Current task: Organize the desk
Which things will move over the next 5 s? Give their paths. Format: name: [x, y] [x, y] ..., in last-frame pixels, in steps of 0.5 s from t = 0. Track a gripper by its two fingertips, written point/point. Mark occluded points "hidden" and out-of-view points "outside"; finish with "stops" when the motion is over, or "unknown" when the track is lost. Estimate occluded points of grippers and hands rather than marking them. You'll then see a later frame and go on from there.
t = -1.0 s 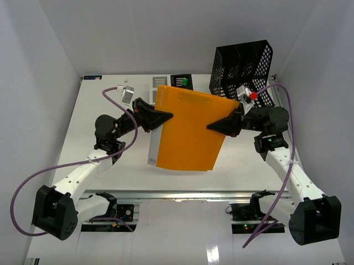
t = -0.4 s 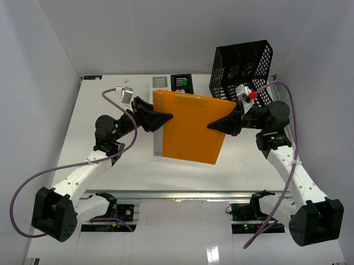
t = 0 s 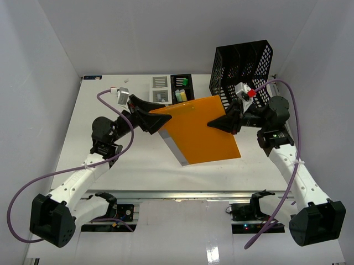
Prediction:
orange folder: [198, 131] [204, 119] [224, 91] [238, 74] [245, 66] [237, 61] [233, 72] [233, 77] [232, 78] [232, 76] [233, 75]
robot's left gripper: [165, 105]/[171, 115] [147, 102]/[159, 113] [138, 123]/[152, 133] [125, 134]/[142, 143] stops
robot's right gripper: [207, 122]/[207, 122] [213, 110]/[213, 109] [231, 84]/[232, 83] [251, 65]/[252, 65] [254, 60]/[254, 60] [240, 54]/[241, 54] [234, 61]/[235, 61] [235, 75]/[239, 74] [229, 67]/[244, 60] [228, 73]/[239, 67] [233, 72]/[234, 72]

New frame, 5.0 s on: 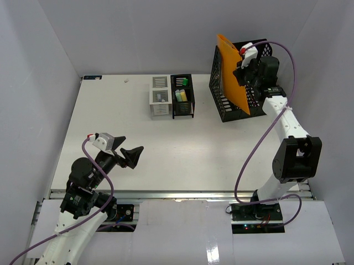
orange folder: [233, 75] [235, 66] [236, 65] [236, 70] [233, 73] [236, 73] [238, 73] stops
robot's left gripper: [126, 136]/[142, 145] [126, 136]/[142, 145] [126, 136]/[143, 145] [126, 136]/[143, 146] [126, 136]/[143, 145] [127, 137]/[144, 146] [131, 138]/[147, 149] [135, 140]/[150, 151] stops
robot's right gripper: [233, 72]/[234, 72] [236, 69]/[236, 69] [237, 70]/[238, 70] [239, 72]/[240, 72] [237, 74]/[238, 74] [235, 84]/[251, 77] [240, 113]/[257, 105] [240, 138]/[257, 135] [247, 137]/[266, 137] stops

